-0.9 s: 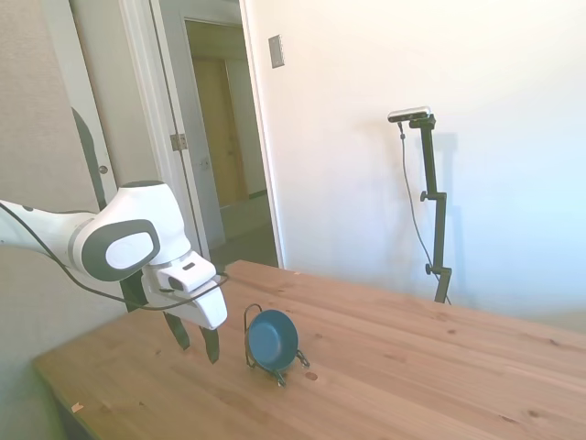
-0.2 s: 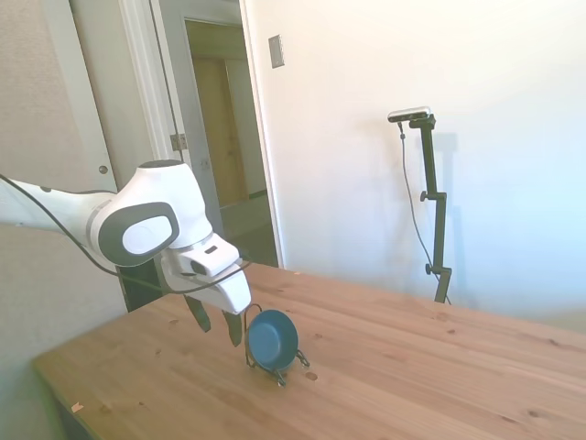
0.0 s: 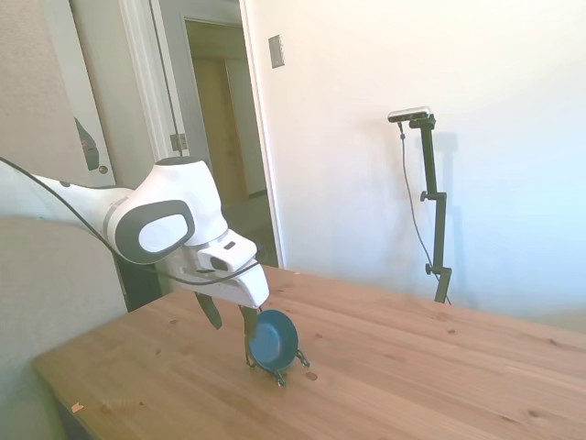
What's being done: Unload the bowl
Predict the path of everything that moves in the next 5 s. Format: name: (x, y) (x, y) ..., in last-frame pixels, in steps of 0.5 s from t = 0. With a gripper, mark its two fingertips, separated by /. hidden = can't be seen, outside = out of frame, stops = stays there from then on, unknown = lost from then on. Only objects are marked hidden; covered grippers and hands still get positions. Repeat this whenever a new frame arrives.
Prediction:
blue bowl: (272, 340) (272, 340) (272, 340) (272, 340) (272, 340) (271, 337) (272, 331) (250, 339) (211, 375) (217, 382) (220, 385)
gripper: (251, 336)/(220, 325) (261, 333)/(227, 323) (257, 336)/(222, 324) (257, 338)/(223, 327) (250, 335)/(230, 328) (247, 334)/(241, 332) (248, 325)/(248, 325) (218, 335)/(218, 335) (183, 372)/(183, 372) (191, 382)/(191, 382) (196, 385)/(196, 385)

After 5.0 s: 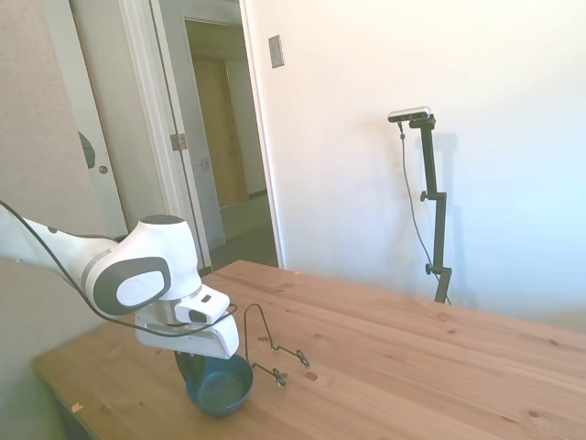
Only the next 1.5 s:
gripper: (196, 385)/(196, 385) (200, 395)/(194, 394) (219, 382)/(198, 377) (209, 358)/(182, 349)

